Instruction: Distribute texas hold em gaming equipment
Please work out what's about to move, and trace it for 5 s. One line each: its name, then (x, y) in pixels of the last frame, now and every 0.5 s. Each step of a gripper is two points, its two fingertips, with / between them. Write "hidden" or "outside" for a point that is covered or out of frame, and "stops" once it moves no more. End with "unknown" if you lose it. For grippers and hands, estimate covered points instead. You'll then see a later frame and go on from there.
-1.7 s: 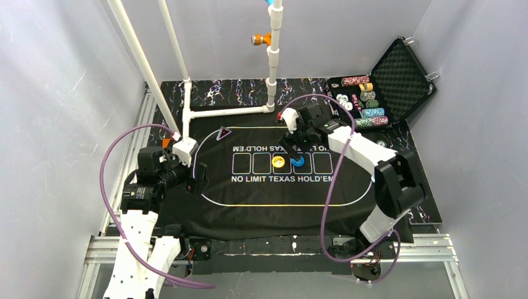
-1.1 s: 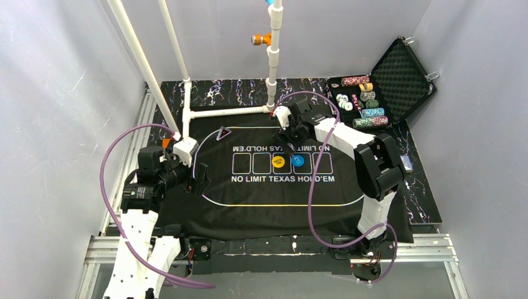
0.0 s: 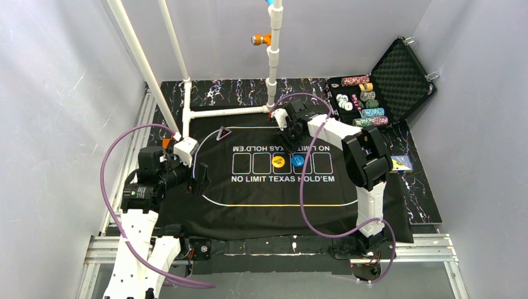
clear round dealer button: (290, 148) hidden hidden (297, 130) hidden hidden hidden hidden hidden (297, 130) (297, 130)
blue round blind button: (298, 160) (298, 160) (298, 160) (298, 160) (298, 160) (298, 160) (298, 160) hidden hidden hidden (318, 192)
right gripper: (288, 152)/(296, 145) (297, 130)/(306, 124) (296, 130)/(305, 125) (294, 135)/(304, 128) (297, 154)/(307, 147) (296, 166)/(306, 156) (295, 166)/(304, 157) (299, 172)/(307, 163) (305, 181)/(313, 173) (311, 192)/(318, 183) (316, 198)/(322, 188)

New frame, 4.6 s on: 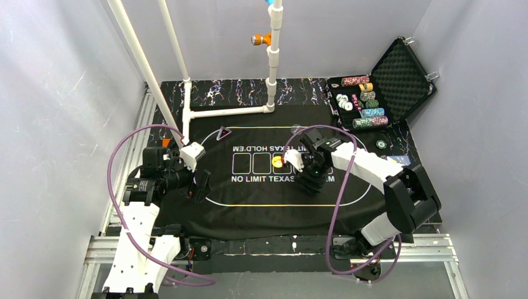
yellow round blind button: (278, 162) (278, 162) (278, 162) (278, 162) (278, 162) (278, 162) (278, 162) (275, 166) (270, 171) (239, 187) hidden
left gripper: (199, 202)/(189, 197) (199, 204)/(189, 198) (201, 209)/(193, 201) (220, 202)/(212, 193) (253, 182)/(244, 173) (279, 166)/(269, 157) (282, 168)/(271, 158) (279, 171)/(268, 161) (274, 174)/(264, 165) (241, 190)/(232, 180) (230, 198)/(223, 188)
right gripper: (313, 195)/(319, 186) (317, 198)/(322, 188) (317, 190)/(324, 181) (323, 180)/(332, 172) (334, 172)/(344, 166) (343, 166)/(354, 161) stops

